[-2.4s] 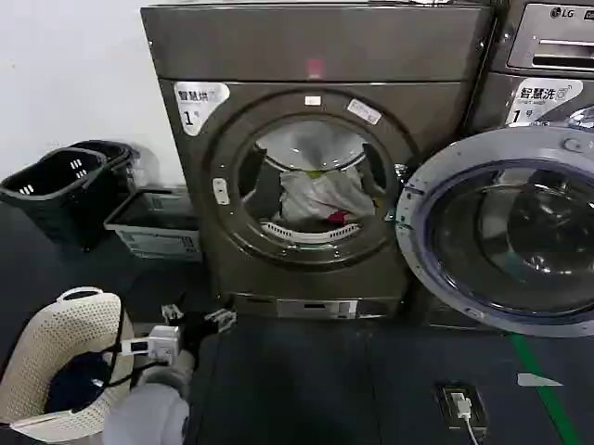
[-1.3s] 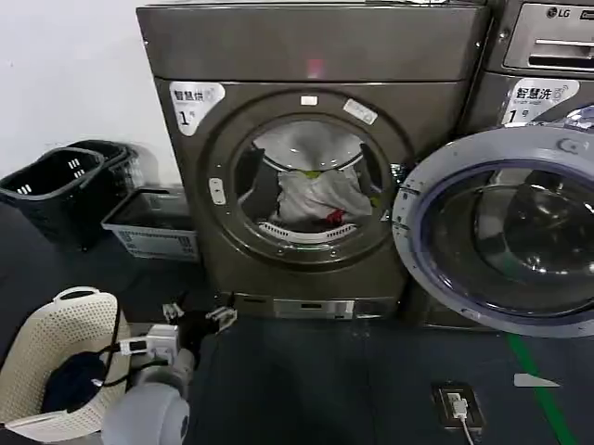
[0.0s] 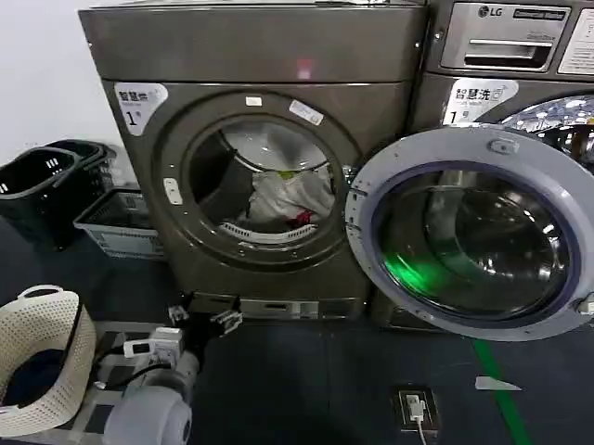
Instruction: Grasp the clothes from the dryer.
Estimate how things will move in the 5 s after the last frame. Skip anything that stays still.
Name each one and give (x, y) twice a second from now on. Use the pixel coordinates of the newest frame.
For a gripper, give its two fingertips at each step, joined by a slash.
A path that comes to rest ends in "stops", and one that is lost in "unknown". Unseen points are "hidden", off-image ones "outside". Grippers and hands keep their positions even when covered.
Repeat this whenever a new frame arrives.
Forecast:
grey garment with red patch: (291, 199) (286, 199) (284, 203) (284, 212) (283, 225) (283, 238) (282, 251) (281, 265) (281, 281) (281, 296) (281, 303)
black two-finger gripper: (192, 294)/(238, 298) (193, 293)/(239, 297) (193, 293)/(239, 297) (193, 293)/(239, 296) (192, 292)/(238, 296) (191, 292)/(238, 295) (191, 293)/(238, 296) (191, 294)/(238, 298) (193, 292)/(239, 296) (199, 285)/(244, 289) (221, 262)/(258, 270)

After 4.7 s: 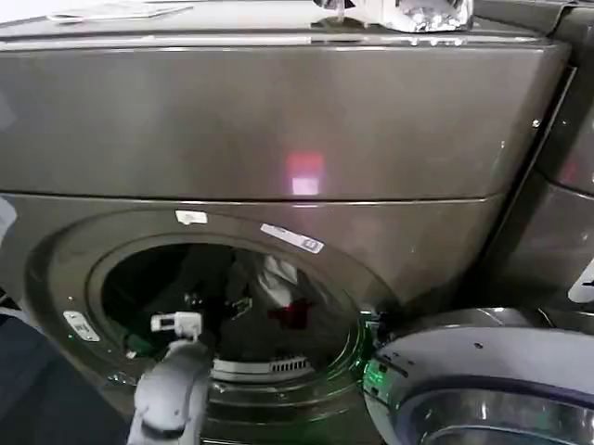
grey garment with red patch: (281, 302) (281, 303) (281, 303) (281, 304) (281, 305) (285, 306) (290, 307) (296, 305) (294, 300) (280, 278) (272, 267)
black two-finger gripper: (201, 283)/(246, 286) (226, 262)/(258, 274) (239, 271)/(257, 286) (248, 291)/(259, 299) (254, 307)/(268, 311) (259, 315)/(277, 313) (263, 316)/(280, 313) (269, 307)/(278, 307) (261, 288)/(270, 288) (258, 270)/(266, 271) (258, 263)/(266, 264)

